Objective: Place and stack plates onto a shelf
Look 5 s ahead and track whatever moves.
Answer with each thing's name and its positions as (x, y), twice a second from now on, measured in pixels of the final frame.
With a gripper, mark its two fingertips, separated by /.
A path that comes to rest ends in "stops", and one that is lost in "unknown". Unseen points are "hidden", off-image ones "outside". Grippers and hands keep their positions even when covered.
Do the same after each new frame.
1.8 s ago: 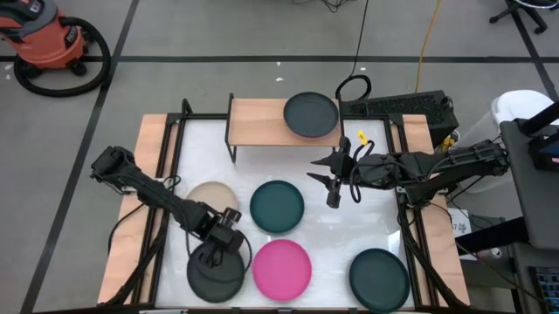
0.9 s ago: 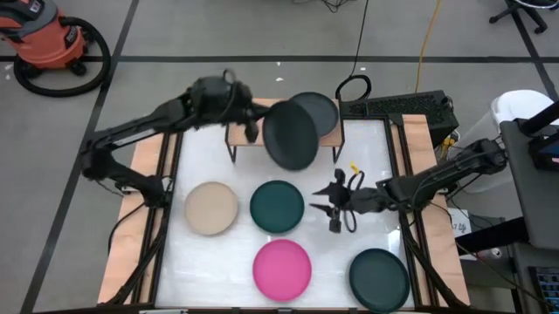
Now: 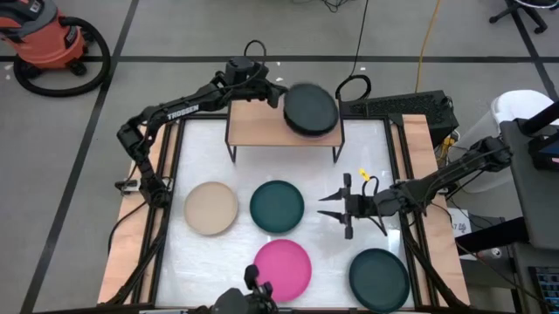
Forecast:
dark blue-green plate: (379, 280) (379, 280) (379, 280) (379, 280) (379, 280) (379, 280) (379, 280) (379, 280) (379, 280) (368, 277) (355, 272)
robot's left gripper: (285, 89)/(287, 90) (284, 90)/(287, 96) (241, 127)/(242, 131) (232, 154)/(233, 158) (235, 164)/(235, 168) stops
robot's right gripper: (318, 210)/(318, 200) (318, 210)/(318, 200) (319, 212)/(319, 202) (318, 205)/(318, 195) (331, 224)/(331, 216) (336, 233)/(336, 224) (350, 250)/(348, 241) (360, 258)/(358, 249) (359, 258)/(357, 252) (363, 255)/(362, 252) (355, 247)/(355, 247)

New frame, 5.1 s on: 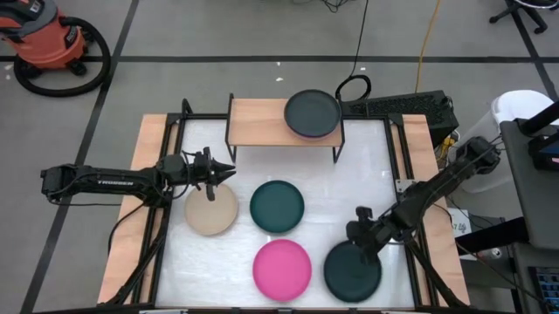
dark blue-green plate: (352, 271) (317, 195) (284, 129) (258, 105) (253, 116) (254, 117) (255, 121) (257, 125) stops
robot's left gripper: (236, 168)/(236, 172) (236, 168)/(236, 172) (235, 164)/(236, 168) (235, 168)/(235, 171) (232, 166)/(233, 170) (232, 166)/(233, 170) (232, 166)/(233, 170) (232, 166)/(233, 170) (231, 178)/(231, 182) (222, 195)/(223, 199) (215, 225)/(215, 229)
robot's right gripper: (351, 242)/(351, 242) (321, 184)/(321, 184) (309, 112)/(309, 112) (283, 96)/(283, 96) (277, 105)/(277, 105) (278, 107)/(278, 107) (278, 106)/(279, 106) (276, 106)/(279, 104) (277, 128)/(279, 124) (291, 169)/(292, 164) (294, 180)/(295, 175)

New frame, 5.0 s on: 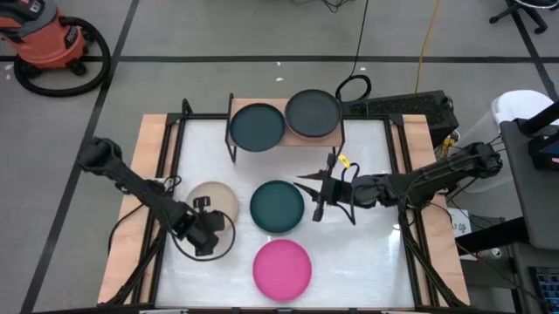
beige plate: (211, 208) (211, 207) (211, 203) (216, 201) (240, 148) (249, 132) (254, 129) stops
teal green plate: (277, 207) (277, 207) (277, 207) (277, 207) (277, 207) (277, 207) (277, 207) (277, 207) (277, 206) (280, 202) (286, 191)
robot's left gripper: (215, 225)/(215, 229) (215, 231)/(215, 235) (214, 225)/(214, 229) (209, 231)/(209, 231) (233, 173)/(233, 173) (249, 149)/(249, 150) (255, 135)/(256, 148) (239, 130)/(242, 144) (235, 171)/(234, 184) stops
robot's right gripper: (294, 180)/(295, 175) (294, 180)/(295, 175) (294, 180)/(295, 175) (294, 180)/(295, 175) (294, 183)/(295, 177) (294, 187)/(296, 181) (295, 190)/(296, 184) (302, 219)/(302, 214) (302, 224)/(301, 219) (296, 218)/(295, 214) (296, 213)/(296, 212)

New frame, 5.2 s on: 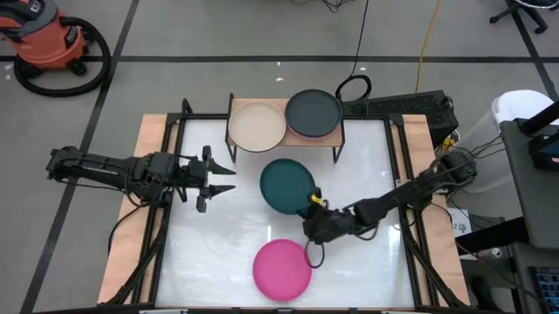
teal green plate: (288, 187) (281, 116) (268, 118) (257, 122) stops
pink plate: (282, 270) (282, 270) (282, 270) (282, 270) (282, 270) (282, 270) (282, 270) (282, 262) (277, 220) (265, 145) (262, 127)
robot's left gripper: (236, 174)/(235, 186) (233, 169)/(233, 181) (229, 167)/(230, 179) (230, 169)/(231, 181) (232, 178)/(231, 190) (246, 239)/(240, 249) (259, 271)/(251, 277) (260, 269)/(259, 269) (259, 248)/(259, 248) (252, 174)/(252, 174) (252, 147)/(252, 147)
robot's right gripper: (296, 211)/(295, 210) (280, 146)/(280, 146) (255, 141)/(255, 141) (257, 140)/(258, 135) (263, 149)/(266, 138) (282, 159)/(284, 147) (285, 172)/(287, 161) (286, 174)/(288, 163) (287, 170)/(289, 159) (303, 168)/(305, 157) (304, 169)/(306, 157)

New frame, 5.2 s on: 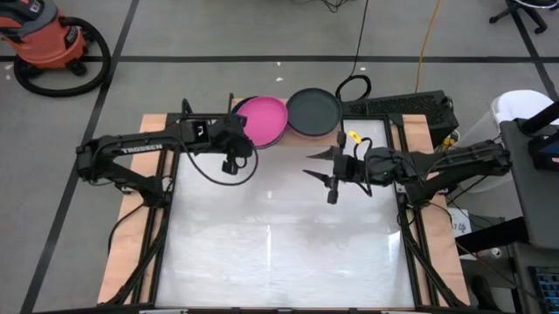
robot's left gripper: (251, 144)/(251, 145) (245, 136)/(245, 143) (233, 122)/(235, 134) (228, 134)/(229, 144) (200, 141)/(200, 142) (198, 157)/(198, 158) (202, 168)/(202, 169) (217, 177)/(217, 178) stops
robot's right gripper: (304, 169)/(306, 157) (302, 172)/(304, 160) (304, 170)/(306, 158) (307, 172)/(309, 161) (337, 167)/(337, 166) (347, 173)/(347, 173) (346, 179)/(346, 179) (344, 184)/(344, 184) (345, 191)/(345, 191) (352, 184)/(352, 184) (350, 185)/(350, 185)

